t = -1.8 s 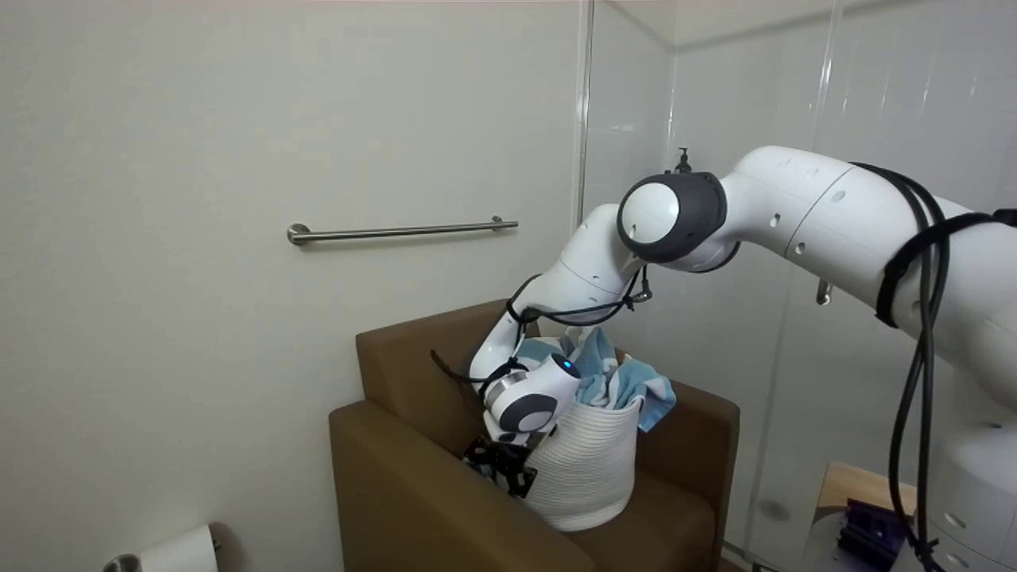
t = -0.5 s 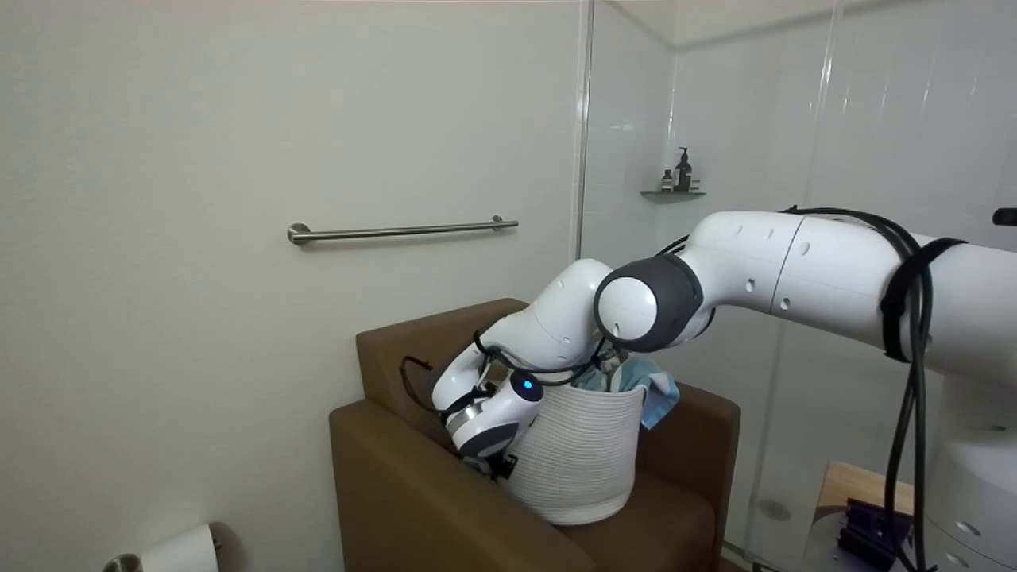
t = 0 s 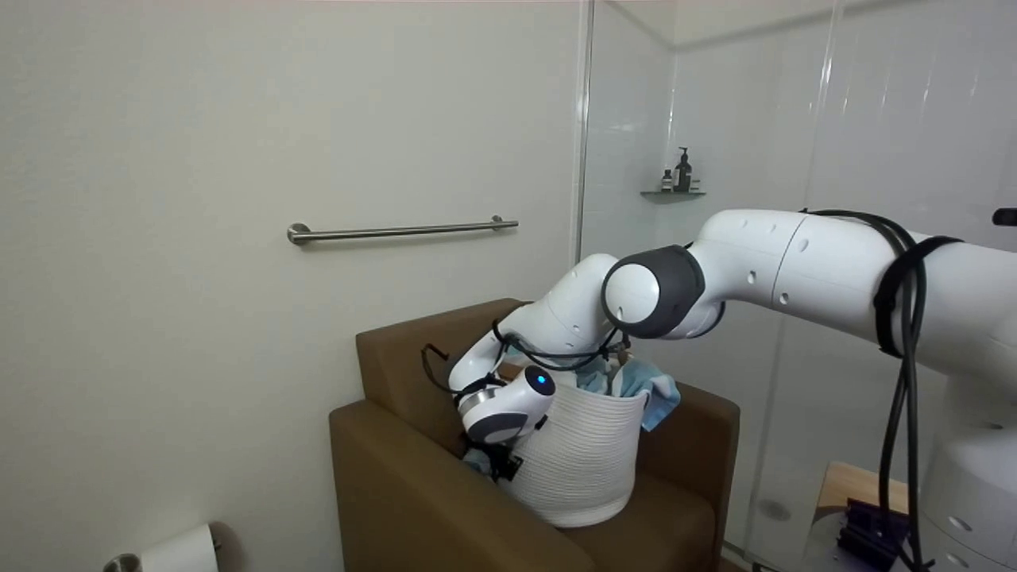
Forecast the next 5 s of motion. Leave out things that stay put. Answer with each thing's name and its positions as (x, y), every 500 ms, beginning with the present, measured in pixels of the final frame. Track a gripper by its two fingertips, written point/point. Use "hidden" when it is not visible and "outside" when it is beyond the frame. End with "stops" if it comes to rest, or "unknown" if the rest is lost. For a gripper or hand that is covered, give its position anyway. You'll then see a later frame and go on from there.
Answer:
gripper: (467, 452)/(495, 476) (466, 462)/(496, 484) (460, 467)/(490, 489) (462, 473)/(493, 494) (476, 490)/(509, 510) (487, 497)/(521, 516) (501, 510)/(532, 522) (502, 510)/(513, 515) (501, 507)/(505, 509) (498, 508)/(503, 510) (471, 491)/(476, 493)

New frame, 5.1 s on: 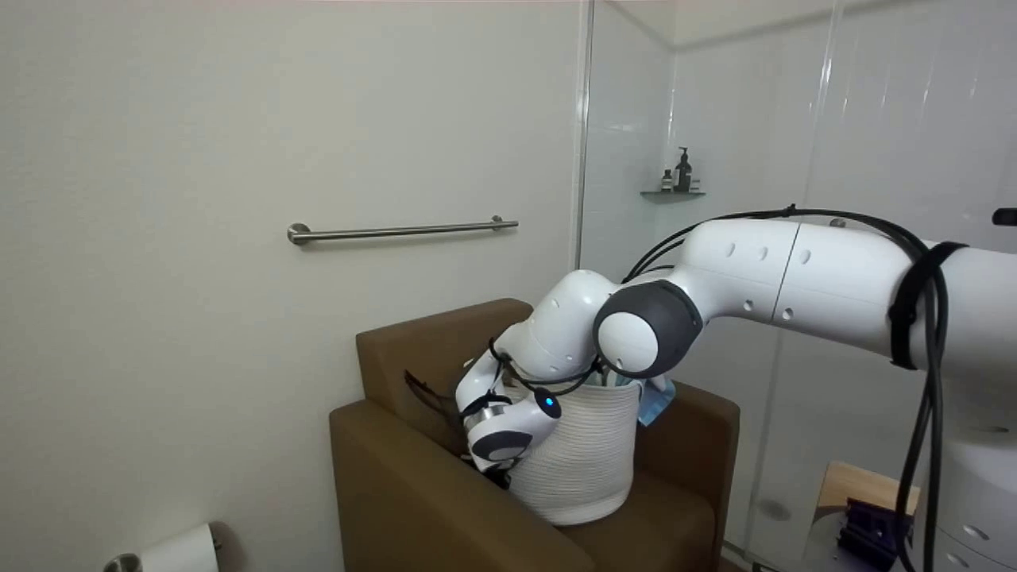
gripper: (465, 487)/(470, 490) (458, 481)/(462, 484) (453, 472)/(456, 475) (469, 461)/(471, 464) (470, 467)/(481, 479) (460, 460)/(486, 481) (452, 481)/(486, 500) (481, 491)/(512, 503) (486, 492)/(499, 497) (487, 491)/(490, 492) (458, 453)/(475, 463)

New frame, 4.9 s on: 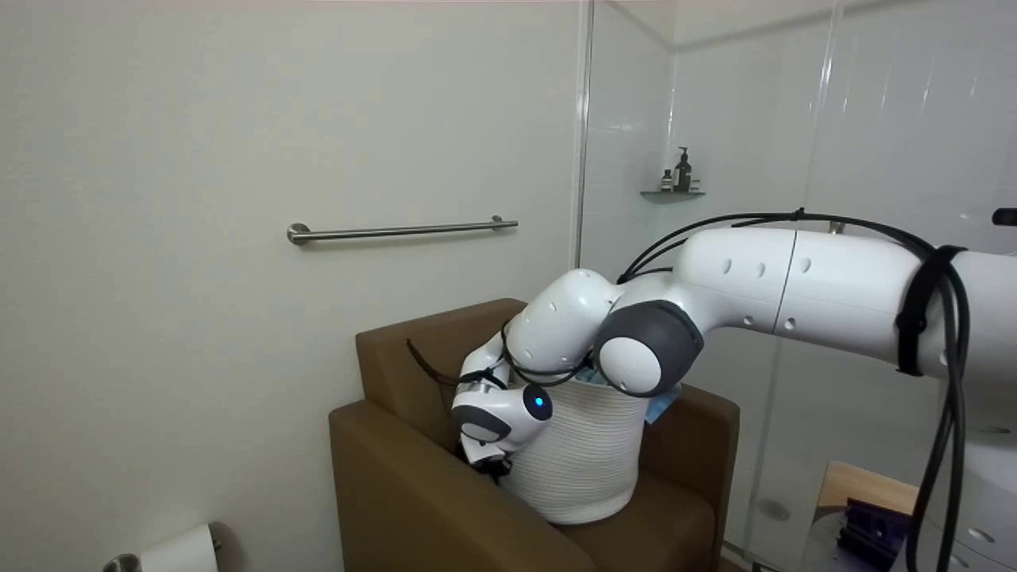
gripper: (463, 466)/(477, 474) (457, 461)/(486, 477) (464, 471)/(497, 486) (469, 472)/(492, 480) (455, 471)/(488, 487) (447, 434)/(469, 463) (442, 427)/(457, 461) (473, 431)/(491, 463) (493, 465)/(515, 497) (457, 456)/(480, 486) (449, 475)/(475, 505)

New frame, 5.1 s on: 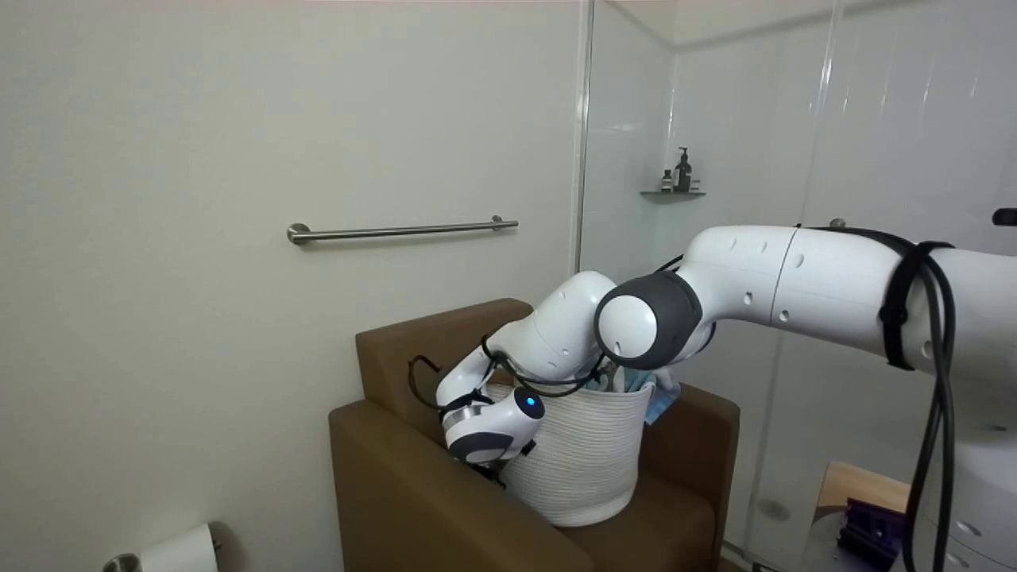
gripper: (450, 473)/(476, 501) (460, 464)/(487, 488) (477, 483)/(492, 495) (485, 486)/(487, 489) (453, 484)/(466, 500) (457, 445)/(474, 478) (474, 463)/(496, 495) (475, 482)/(500, 513) (476, 487)/(503, 517) (496, 505)/(524, 533) (491, 511)/(521, 539)

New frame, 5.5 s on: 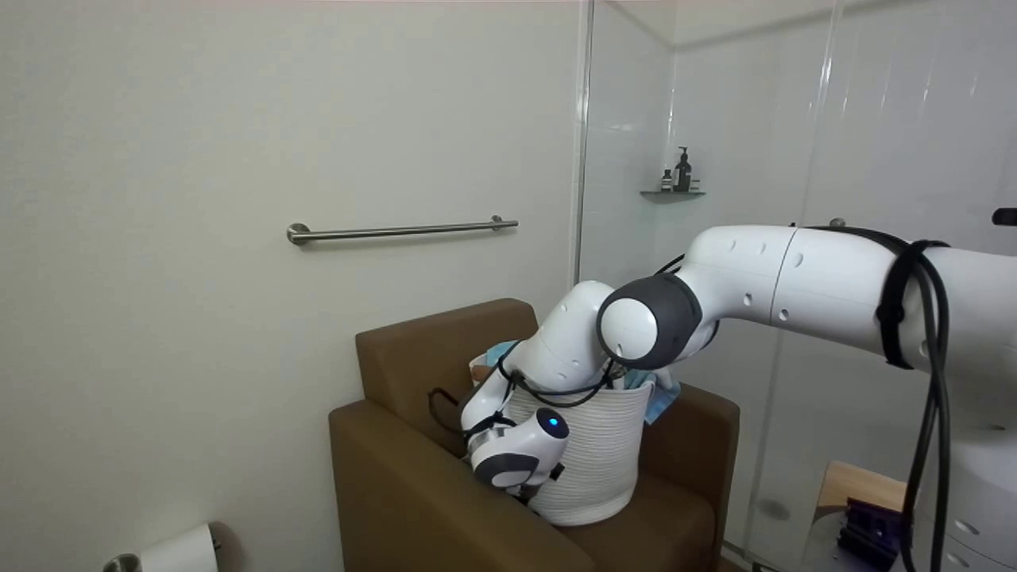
pale green patterned towel: hidden hidden hidden hidden hidden hidden (458, 459) (465, 455) (475, 455) (480, 455) (485, 443)
gripper: (482, 509)/(511, 536) (464, 495)/(480, 511) (467, 505)/(470, 508) (456, 497)/(459, 501) (438, 466)/(440, 470) (429, 457)/(431, 461) (432, 447)/(433, 450) (450, 432)/(451, 435) (474, 419)/(475, 423) (483, 422)/(483, 425) (479, 390)/(480, 393)

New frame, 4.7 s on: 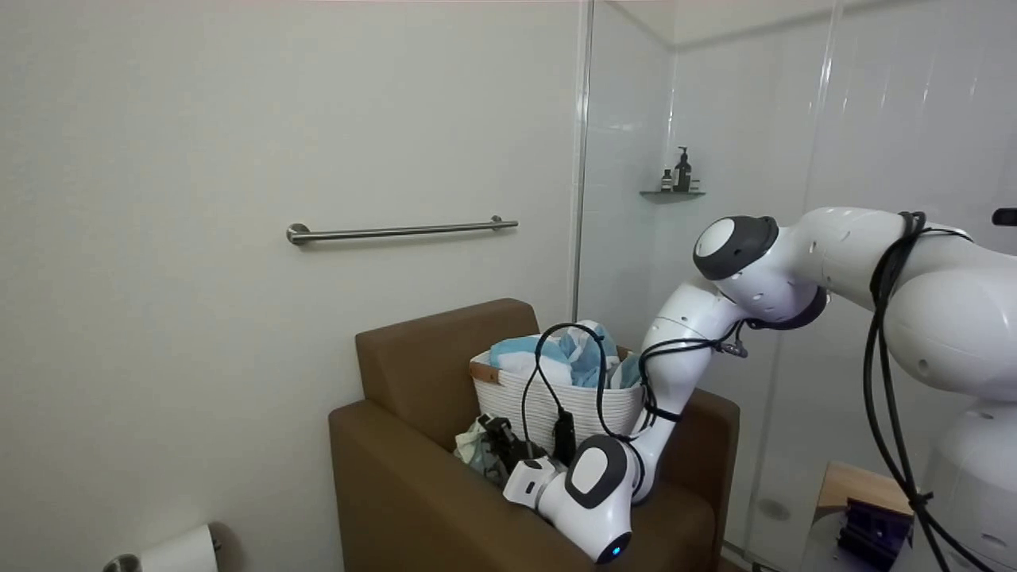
pale green patterned towel: (480, 454) (489, 426) (508, 399) (532, 395) (532, 396) (525, 385) (503, 343) (483, 330) (473, 329) (450, 319) (388, 311)
gripper: (481, 418)/(482, 421) (485, 355)/(486, 358) (526, 269)/(528, 273) (557, 230)/(559, 234) (530, 251)/(532, 254) (521, 228)/(523, 233) (510, 131)/(511, 137) (468, 131)/(471, 136) (464, 134)/(466, 139) (410, 106)/(415, 112) (356, 28)/(363, 32)

